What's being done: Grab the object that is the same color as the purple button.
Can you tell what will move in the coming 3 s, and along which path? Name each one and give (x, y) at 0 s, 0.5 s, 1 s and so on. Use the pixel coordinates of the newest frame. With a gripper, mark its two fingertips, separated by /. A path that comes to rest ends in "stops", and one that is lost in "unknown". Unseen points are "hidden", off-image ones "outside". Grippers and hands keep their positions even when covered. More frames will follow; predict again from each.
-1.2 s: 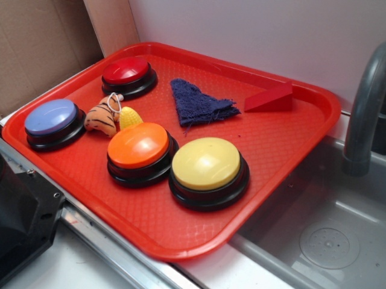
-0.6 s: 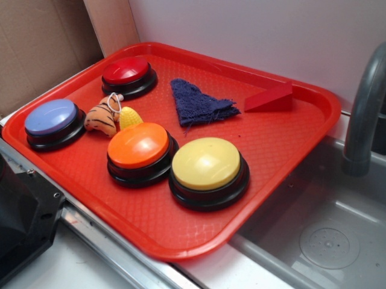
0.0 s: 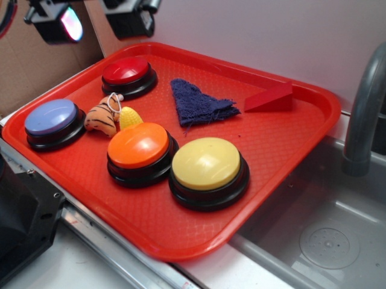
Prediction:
dark purple cloth: (199, 107) (199, 107) (199, 107) (198, 107) (192, 108) (171, 96) (144, 58)
robot's right gripper: (80, 45)/(135, 39) (114, 70)/(164, 58) (156, 97)/(200, 87) (180, 103)/(223, 94) (173, 115)/(212, 109) (175, 89)/(200, 92) (135, 15)/(153, 23)

